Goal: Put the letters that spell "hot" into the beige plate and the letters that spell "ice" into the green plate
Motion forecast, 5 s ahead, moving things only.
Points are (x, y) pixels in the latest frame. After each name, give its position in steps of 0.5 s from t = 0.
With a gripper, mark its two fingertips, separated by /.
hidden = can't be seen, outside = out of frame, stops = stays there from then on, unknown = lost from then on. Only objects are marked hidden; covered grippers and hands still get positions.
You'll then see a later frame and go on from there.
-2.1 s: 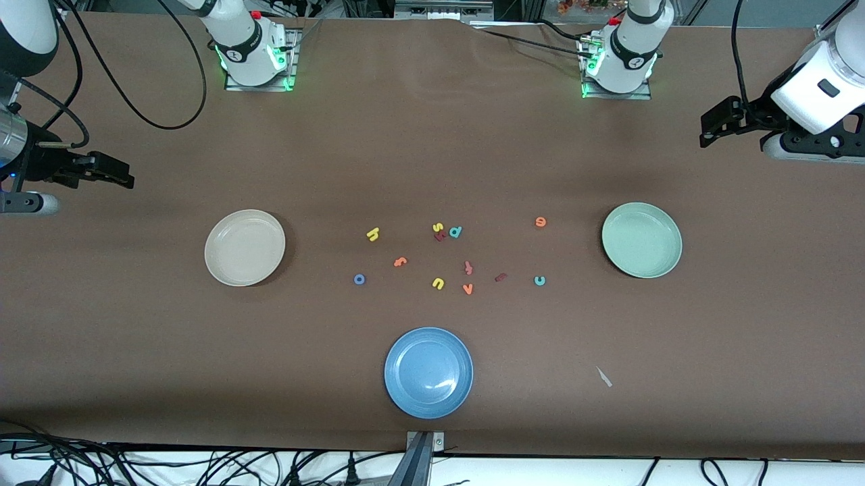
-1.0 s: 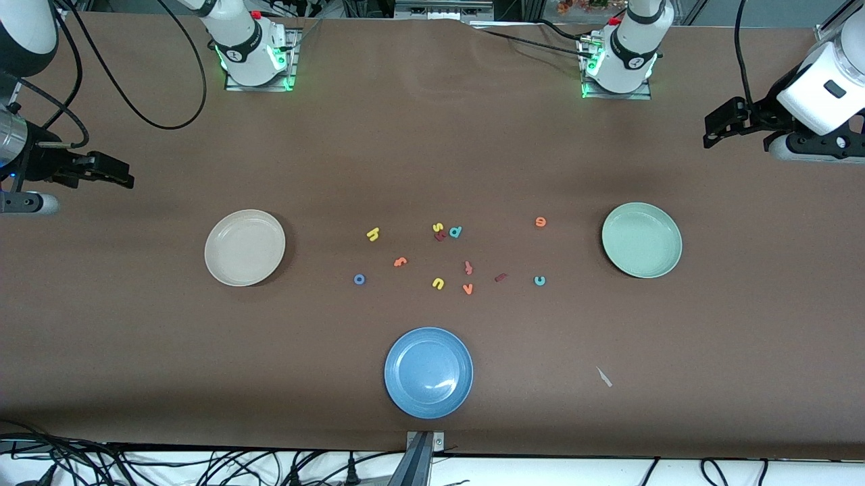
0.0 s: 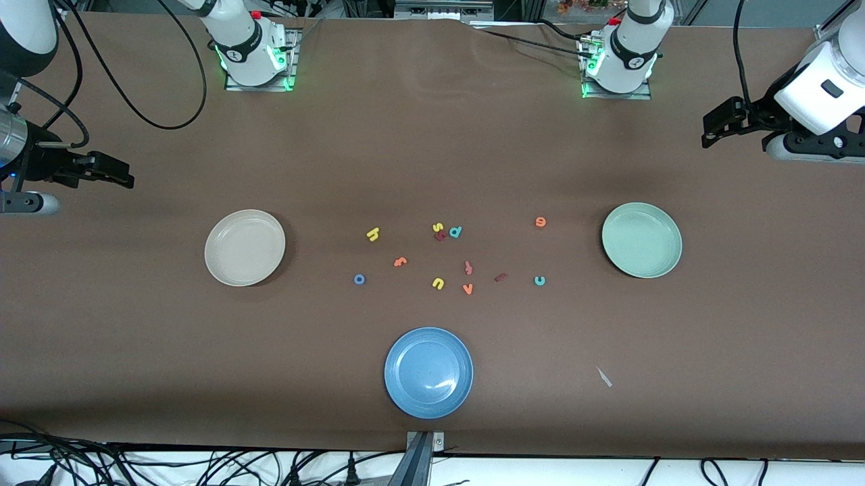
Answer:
robot's left gripper: (705, 142)/(760, 146) (668, 159)/(719, 165) (610, 207)/(654, 222) (546, 256)/(581, 279) (505, 266)/(533, 291) (505, 275)/(520, 289) (499, 273)/(512, 286) (493, 271)/(505, 283) (507, 276)/(509, 278) (596, 260)/(598, 262) (642, 250)/(644, 252)
robot's right gripper: (80, 183)/(131, 183) (116, 195)/(164, 193) (190, 207)/(232, 215) (286, 209)/(319, 229) (343, 223)/(366, 248) (357, 226)/(376, 252) (366, 224)/(384, 248) (374, 234)/(382, 244) (375, 236)/(381, 243) (355, 227)/(363, 233) (276, 212)/(285, 214)

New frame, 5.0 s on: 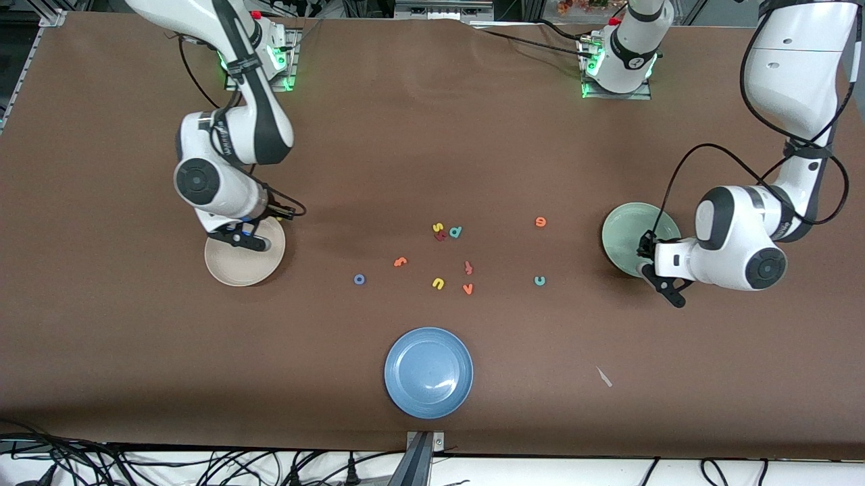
robot's left gripper: (640, 249)/(643, 253) (620, 240)/(641, 264) (549, 232)/(579, 256) (578, 256)/(609, 279) (579, 260)/(604, 278) (549, 253)/(580, 266) (563, 261)/(594, 273) (551, 265)/(582, 275) (541, 278)/(574, 281) (521, 272)/(555, 275) (528, 278)/(555, 282)
robot's right gripper: (271, 211)/(281, 214) (232, 223)/(242, 224) (229, 225)/(260, 232) (294, 239)/(329, 249) (330, 263)/(364, 271) (341, 270)/(375, 275) (345, 273)/(369, 276) (353, 276)/(363, 277) (348, 276)/(358, 277) (274, 263)/(285, 263) (248, 239)/(264, 238)

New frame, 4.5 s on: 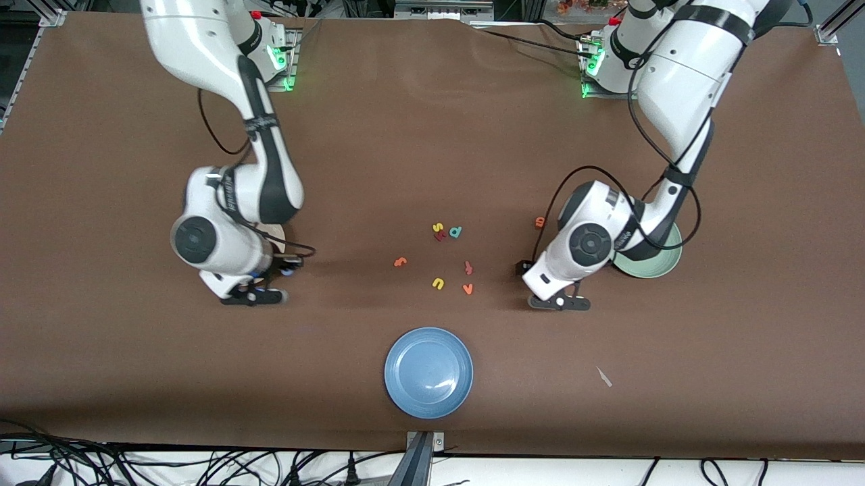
robot's left gripper: (524, 273)/(559, 275) (528, 278)/(554, 282) (527, 280)/(549, 283) (533, 283)/(542, 284) (559, 280)/(569, 281) (597, 264)/(607, 265) (610, 259)/(620, 260) (616, 251)/(626, 252) (621, 246)/(636, 248) (596, 233)/(634, 239) (536, 213)/(575, 214)
robot's right gripper: (280, 265)/(290, 265) (249, 239)/(263, 239) (259, 241)/(293, 246) (338, 242)/(366, 261) (375, 248)/(398, 272) (383, 248)/(405, 272) (391, 253)/(405, 269) (397, 259)/(401, 263) (380, 254)/(385, 258) (302, 248)/(308, 250) (232, 234)/(239, 234)

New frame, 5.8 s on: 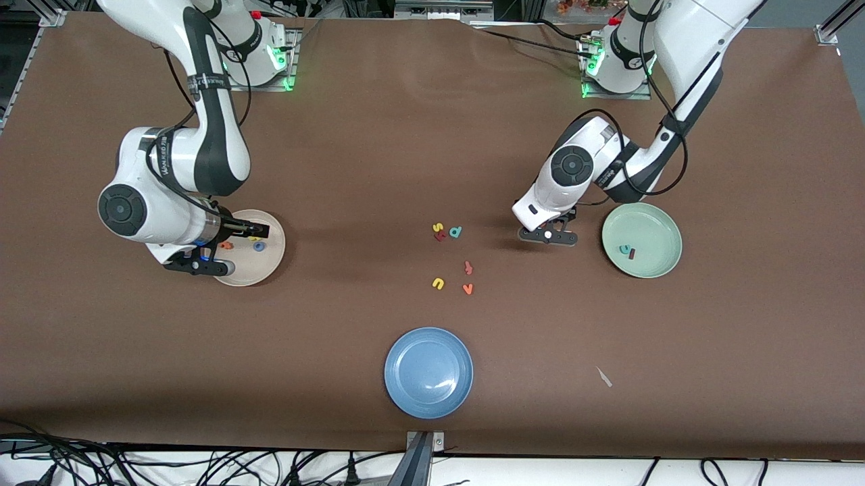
robot's left gripper: (527, 219)/(548, 221) (530, 219)/(550, 222) (526, 220)/(546, 223) (530, 222)/(539, 223) (531, 223)/(541, 224) (532, 223)/(541, 224) (533, 224)/(542, 225) (538, 228)/(547, 229) (552, 237)/(562, 238) (603, 242)/(614, 243) (670, 247)/(681, 250)
robot's right gripper: (225, 227)/(262, 232) (227, 217)/(267, 222) (222, 213)/(264, 217) (159, 186)/(206, 186) (108, 166)/(159, 168) (80, 162)/(131, 168) (84, 161)/(134, 167) stops

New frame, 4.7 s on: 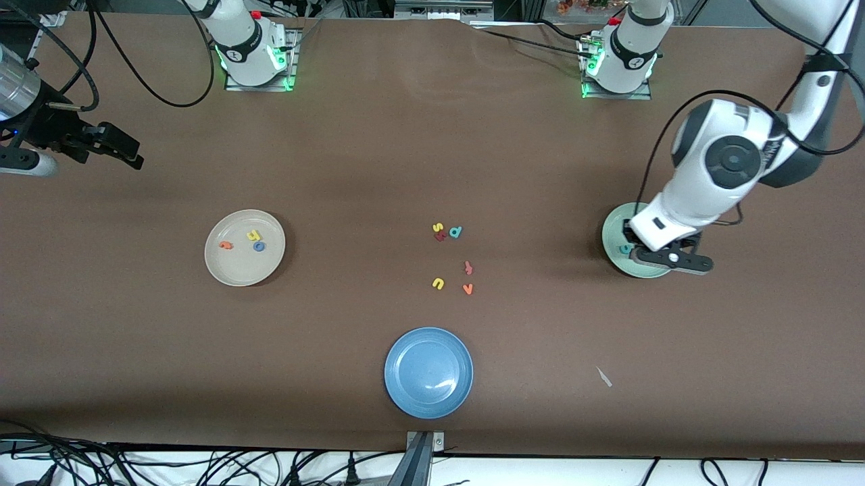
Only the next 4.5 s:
robot's left gripper: (637, 246)/(649, 248) (664, 239)/(675, 242) (650, 231)/(662, 235) (675, 234)/(716, 245) (730, 229)/(785, 240) (714, 219)/(769, 230) (724, 186)/(781, 193) (722, 187)/(780, 194) (710, 175)/(765, 186) (710, 174)/(766, 185)

